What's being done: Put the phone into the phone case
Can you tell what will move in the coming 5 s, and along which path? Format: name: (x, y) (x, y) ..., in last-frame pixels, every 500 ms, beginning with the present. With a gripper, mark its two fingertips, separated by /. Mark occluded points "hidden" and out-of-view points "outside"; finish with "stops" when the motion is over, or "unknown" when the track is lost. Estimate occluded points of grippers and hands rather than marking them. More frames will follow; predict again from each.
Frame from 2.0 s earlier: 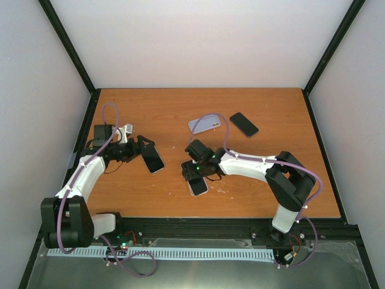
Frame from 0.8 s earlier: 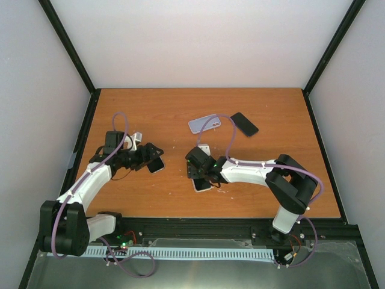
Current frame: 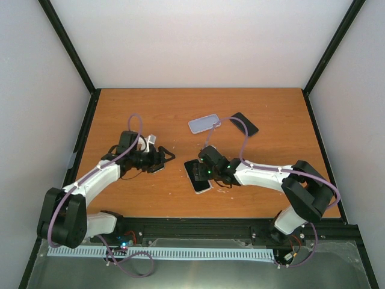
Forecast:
black-screen phone: (197, 176) (196, 177) (192, 179) (188, 182) (186, 184) (183, 184) (182, 184) (183, 184) (184, 175) stops
pale pink phone case: (197, 177) (196, 177) (192, 179) (188, 182) (186, 184) (184, 184) (183, 185) (183, 185) (184, 175) (186, 172) (185, 172)
robot's left gripper: (164, 164)/(175, 157) (178, 173)/(186, 168) (179, 177)/(185, 173) (177, 179)/(184, 174) (175, 181)/(182, 176) (175, 182)/(181, 178) (175, 182)/(182, 178) (175, 184)/(183, 179) (168, 160)/(177, 153) (171, 151)/(175, 151) (174, 157)/(173, 157)
robot's right gripper: (194, 171)/(209, 169) (194, 174)/(205, 174) (188, 174)/(198, 176) (190, 177)/(198, 180) (186, 181)/(193, 184) (184, 181)/(190, 185) (184, 183)/(187, 185) (184, 183)/(185, 184) (186, 175)/(187, 176) (190, 172)/(190, 172) (189, 171)/(188, 171)

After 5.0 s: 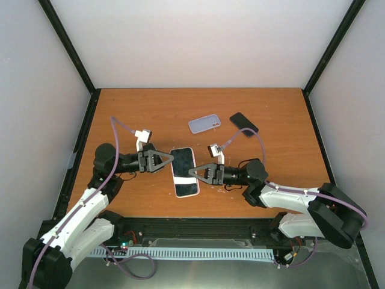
black-screen phone: (185, 172) (184, 172) (185, 169) (185, 161) (186, 158) (186, 158) (186, 158) (189, 157) (190, 155) (192, 152) (193, 151)
pale pink phone case: (185, 172) (184, 172) (185, 169) (185, 161) (186, 158) (186, 158) (186, 158) (189, 157) (190, 155) (192, 152) (193, 151)
robot's left gripper: (174, 157)/(173, 157) (175, 155)/(175, 155) (175, 156)/(175, 154) (179, 165)/(177, 164) (180, 161)/(181, 160) (181, 160)/(182, 158) (179, 162)/(179, 160) (178, 162)/(177, 161) (179, 160)/(179, 159) stops
robot's right gripper: (189, 171)/(188, 171) (189, 171)/(188, 171) (189, 168)/(189, 169) (191, 159)/(190, 160) (192, 155)/(190, 157) (190, 155)/(190, 156) (190, 153)/(189, 154) (192, 150)/(190, 152) (192, 148)/(191, 149) (196, 144)/(194, 145) (196, 144)/(194, 145)

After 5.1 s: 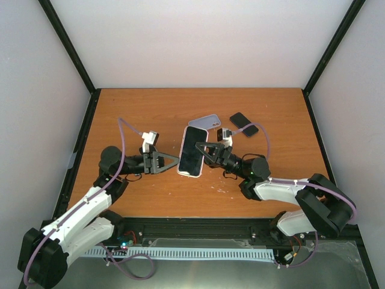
black-screen phone: (193, 151) (191, 154) (192, 155) (193, 156) (194, 158) (194, 154) (193, 150) (194, 148) (196, 151) (196, 161) (197, 165)
pale pink phone case: (193, 151) (191, 154) (192, 155) (193, 156) (194, 158) (194, 154) (193, 150) (194, 148) (196, 151) (196, 161) (197, 165)
robot's left gripper: (181, 160)/(179, 160) (182, 159)/(181, 159) (182, 160)/(182, 160) (182, 160)/(183, 160) (182, 162)/(182, 162) (181, 162)/(182, 162) (184, 161)/(184, 161) (186, 159)/(186, 159) (186, 160)/(186, 160) (181, 155)/(184, 154) (182, 150)/(183, 150)
robot's right gripper: (196, 144)/(194, 145) (193, 147)/(192, 148) (194, 148)/(191, 150) (194, 150)/(193, 151) (195, 149)/(194, 150) (195, 148)/(194, 149) (195, 141)/(193, 142) (194, 139)/(193, 141) (195, 144)/(194, 145) (195, 153)/(194, 153) (195, 158)/(194, 158)

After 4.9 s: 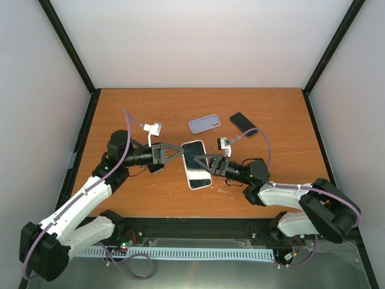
black-screen phone: (197, 164) (197, 165) (198, 167) (198, 166) (197, 162) (198, 157) (197, 159) (196, 161) (197, 156) (197, 150) (196, 149)
pale pink phone case: (197, 164) (197, 165) (198, 167) (198, 166) (197, 162) (198, 157) (197, 159) (196, 161) (197, 156) (197, 150) (196, 149)
robot's left gripper: (182, 150)/(183, 150) (183, 150)/(184, 150) (183, 150)/(185, 150) (185, 151)/(186, 151) (185, 152)/(187, 152) (184, 153)/(184, 153) (183, 154)/(182, 158) (184, 150)/(185, 154) (186, 148)/(187, 148) (186, 159)/(188, 159) (188, 158)/(189, 158)
robot's right gripper: (195, 158)/(194, 158) (195, 158)/(195, 158) (196, 160)/(196, 160) (196, 159)/(196, 159) (198, 154)/(198, 154) (199, 147)/(199, 147) (198, 149)/(198, 149) (196, 152)/(196, 152) (196, 152)/(196, 152) (198, 140)/(199, 140) (198, 139)/(199, 139)

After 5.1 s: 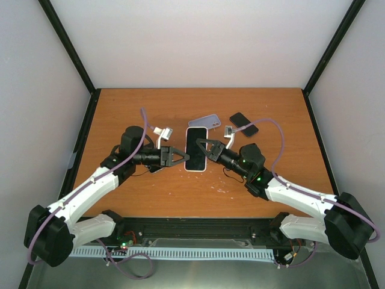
black-screen phone: (196, 149) (194, 159) (192, 174) (191, 175) stops
pale pink phone case: (196, 149) (194, 159) (192, 175) (191, 176) stops
robot's left gripper: (187, 157)/(189, 157) (172, 153)/(186, 152) (159, 147)/(178, 148) (153, 144)/(173, 146) (150, 142)/(170, 147) stops
robot's right gripper: (197, 140)/(198, 140) (194, 152)/(195, 152) (190, 168)/(191, 168) (189, 168)/(191, 170) (191, 167)/(199, 170) (207, 130)/(227, 132) (226, 124)/(245, 122) (217, 117)/(223, 119) (209, 123)/(213, 126) (207, 126)/(211, 130) (210, 129)/(210, 129)

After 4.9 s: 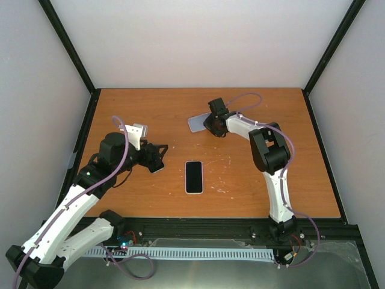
lavender phone case: (203, 122) (203, 125) (203, 126) (203, 126) (203, 126) (202, 126) (203, 132) (218, 162) (221, 170) stops
robot's right gripper: (209, 127)/(210, 128) (220, 136)/(220, 136) (223, 136)/(227, 138) (211, 126)/(215, 129) (206, 127)/(209, 130) (205, 129)/(207, 130) (211, 137)/(211, 137) (226, 166)/(227, 166) (220, 156)/(233, 155) (225, 122)/(245, 126) (230, 109)/(248, 112)

